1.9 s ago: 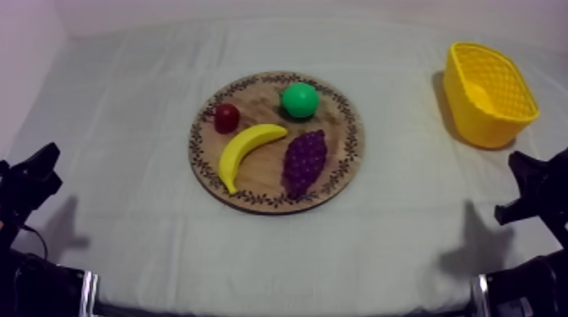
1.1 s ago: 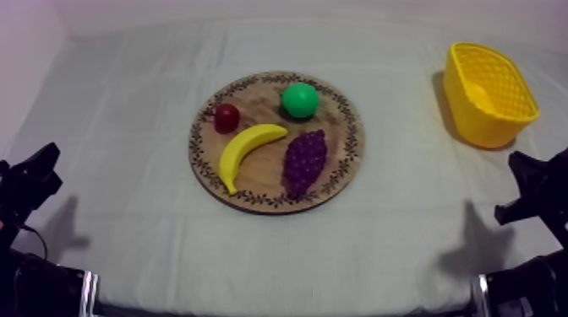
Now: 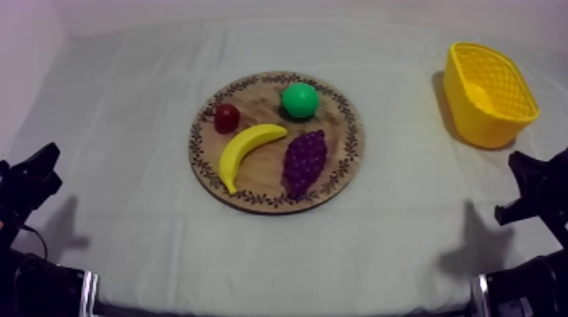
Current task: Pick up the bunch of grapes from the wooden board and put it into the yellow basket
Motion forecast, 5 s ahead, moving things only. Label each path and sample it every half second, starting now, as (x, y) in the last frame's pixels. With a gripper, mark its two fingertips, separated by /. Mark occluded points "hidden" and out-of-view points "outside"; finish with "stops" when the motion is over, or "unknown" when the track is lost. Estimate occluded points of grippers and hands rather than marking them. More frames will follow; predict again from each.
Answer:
robot's right gripper: (518, 161)/(518, 161) (514, 159)/(515, 159) (506, 96)/(506, 96) outside outside (312, 14)/(312, 14) (306, 78)/(306, 78) (273, 91)/(340, 67) (278, 126)/(342, 102) (288, 155)/(345, 138) (283, 165)/(326, 151)

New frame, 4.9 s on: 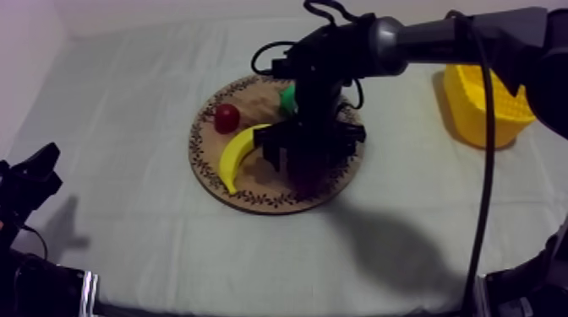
purple bunch of grapes: (304, 163) (316, 134) (382, 58) (476, 10) (523, 36) (495, 71) (489, 103) stops
robot's right gripper: (280, 168)/(331, 150) (290, 148)/(327, 136) (349, 61)/(388, 54) outside (510, 25)/(540, 27) (481, 68)/(510, 67) (472, 78)/(513, 78) (488, 49)/(530, 49) (533, 59)/(563, 60) (546, 100)/(559, 99) (533, 144)/(536, 143)

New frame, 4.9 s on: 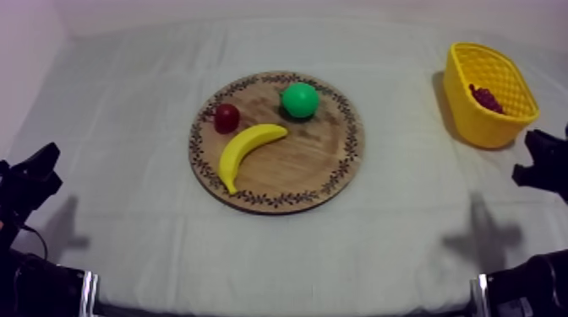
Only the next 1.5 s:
robot's right gripper: (535, 138)/(539, 137) (533, 153)/(534, 153) (531, 159)/(532, 159) unknown

